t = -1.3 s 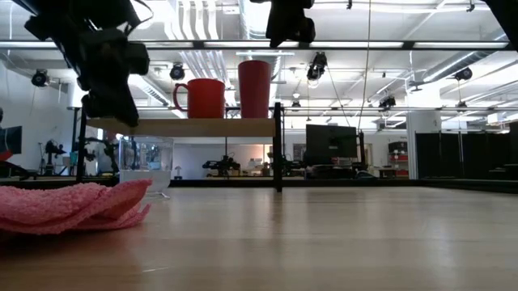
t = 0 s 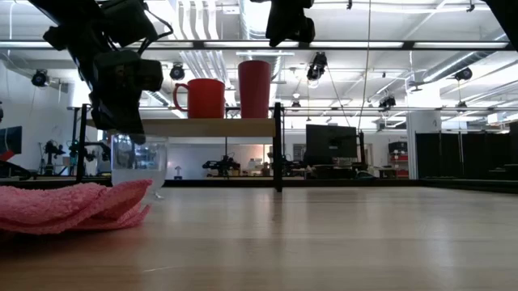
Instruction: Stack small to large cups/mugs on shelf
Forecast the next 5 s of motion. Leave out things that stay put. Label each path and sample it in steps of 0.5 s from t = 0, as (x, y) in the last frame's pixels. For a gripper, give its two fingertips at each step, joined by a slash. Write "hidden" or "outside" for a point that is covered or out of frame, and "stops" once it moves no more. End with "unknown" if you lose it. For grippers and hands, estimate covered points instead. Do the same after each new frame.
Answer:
clear glass mug: (140, 164) (141, 136) (141, 108) (142, 80) (149, 84) (153, 91) (152, 98) (153, 99) (154, 99) (156, 99) (159, 98)
robot's left gripper: (146, 137)/(146, 137) (154, 106)/(154, 106) (141, 76)/(141, 76) (138, 58)/(138, 58) (141, 60)/(141, 60) (144, 73)/(144, 73) (144, 84)/(144, 84) (144, 85)/(144, 85) (147, 89)/(147, 89) (150, 85)/(150, 85) (152, 84)/(152, 84)
robot's right gripper: (270, 40)/(272, 46) (270, 40)/(272, 46) (271, 40)/(273, 46) (271, 40)/(273, 46) (271, 40)/(273, 46) (271, 38)/(273, 44) (276, 43)/(278, 49) (282, 47)/(284, 53) stops

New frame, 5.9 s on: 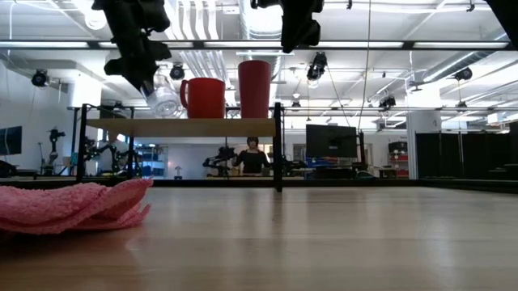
robot's left gripper: (150, 97)/(151, 97) (147, 91)/(150, 90) (147, 87)/(150, 87) (148, 42)/(149, 41) (140, 17)/(140, 17) (136, 4)/(136, 4) (128, 1)/(128, 1) stops
robot's right gripper: (286, 48)/(287, 53) (285, 48)/(286, 53) (285, 48)/(286, 53) (264, 41)/(264, 44) (185, 4)/(185, 4) (152, 60)/(152, 60) (161, 70)/(161, 70) (167, 73)/(167, 73) (173, 78)/(173, 78) (173, 75)/(173, 75) (164, 81)/(164, 81)

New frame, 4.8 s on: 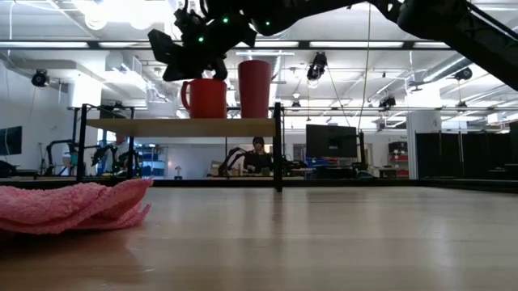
clear glass mug: (163, 99) (153, 104) stops
robot's left gripper: (129, 3)/(129, 3) (129, 3)/(129, 3) (128, 4)/(128, 4) outside outside outside outside (146, 14)/(146, 14) (150, 42)/(150, 42) (149, 67)/(149, 67) (152, 71)/(152, 71)
robot's right gripper: (164, 78)/(164, 78) (167, 55)/(167, 55) (172, 12)/(172, 12) outside outside outside outside outside (353, 22)/(353, 22) (357, 52)/(357, 52) (356, 42)/(356, 42)

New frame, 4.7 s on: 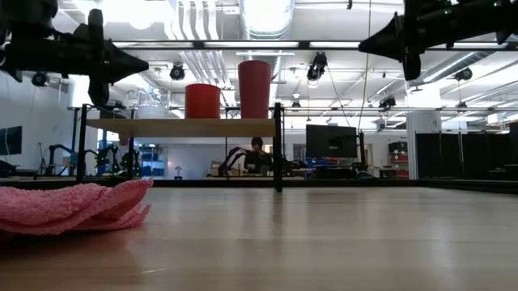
robot's left gripper: (149, 72)/(149, 72) (158, 68)/(158, 68) (167, 59)/(167, 59) (149, 30)/(149, 30) (127, 32)/(127, 32) (131, 48)/(131, 48) (139, 67)/(139, 67) (141, 73)/(141, 73) stops
robot's right gripper: (357, 48)/(357, 49) (356, 37)/(356, 37) (356, 37)/(356, 37) (356, 37)/(356, 37) (356, 37)/(356, 37) (356, 37)/(356, 37) (356, 37)/(356, 37) (355, 38)/(355, 38) (372, 43)/(372, 43) (390, 55)/(390, 55) (397, 68)/(397, 68)

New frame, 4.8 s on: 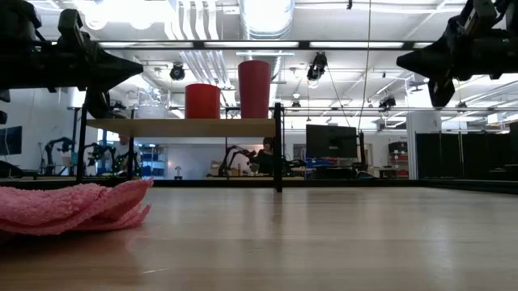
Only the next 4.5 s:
robot's right gripper: (396, 63)/(396, 63) (397, 81)/(397, 81) stops

